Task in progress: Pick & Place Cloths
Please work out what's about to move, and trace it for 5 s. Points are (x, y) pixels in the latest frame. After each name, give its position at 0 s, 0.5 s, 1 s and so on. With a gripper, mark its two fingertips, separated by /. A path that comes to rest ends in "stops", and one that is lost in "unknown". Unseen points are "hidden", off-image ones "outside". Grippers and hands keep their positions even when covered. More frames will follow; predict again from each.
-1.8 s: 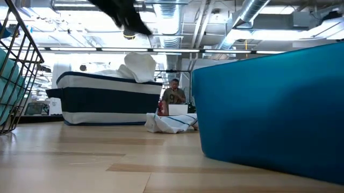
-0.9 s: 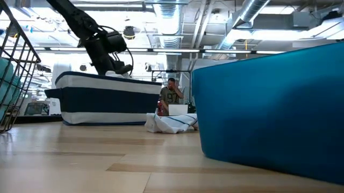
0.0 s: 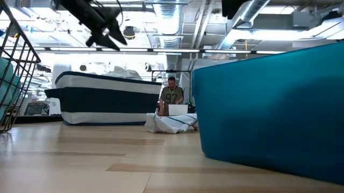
plain white cloth: (119, 83) (119, 83) (125, 54) (128, 36) hidden hidden (35, 1) hidden hidden hidden hidden
robot's left gripper: (121, 49)/(127, 44) (123, 87)/(131, 86) (132, 71)/(133, 71) outside outside outside outside outside outside outside outside
robot's right gripper: (224, 16)/(229, 19) (225, 16)/(229, 19) (226, 12)/(230, 16) (225, 12)/(229, 16) (222, 10)/(228, 15) (223, 6)/(229, 12) (223, 6)/(229, 12) (223, 6)/(229, 12) (225, 1)/(230, 8) outside/(230, 5) outside/(226, 3)

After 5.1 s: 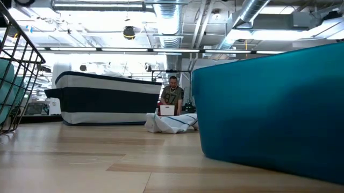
robot's right gripper: outside/(223, 2) (208, 49)/(216, 49) (225, 109)/(235, 109) (235, 127)/(237, 127) (223, 62)/(223, 62) (296, 55)/(296, 55) (320, 106)/(330, 105) (235, 49)/(257, 60) (179, 107)/(202, 113) (188, 127)/(191, 127) (219, 31)/(220, 31)

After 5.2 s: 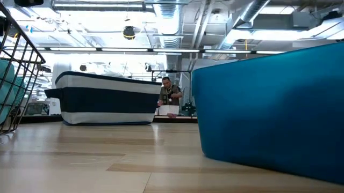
white towel with blue stripes: hidden (322, 54) (317, 62) hidden hidden hidden hidden hidden hidden hidden hidden
robot's right gripper: outside (325, 45)/(327, 45) (324, 42)/(338, 52) outside outside outside/(280, 0) (296, 5)/(275, 27) (289, 24)/(273, 42) stops

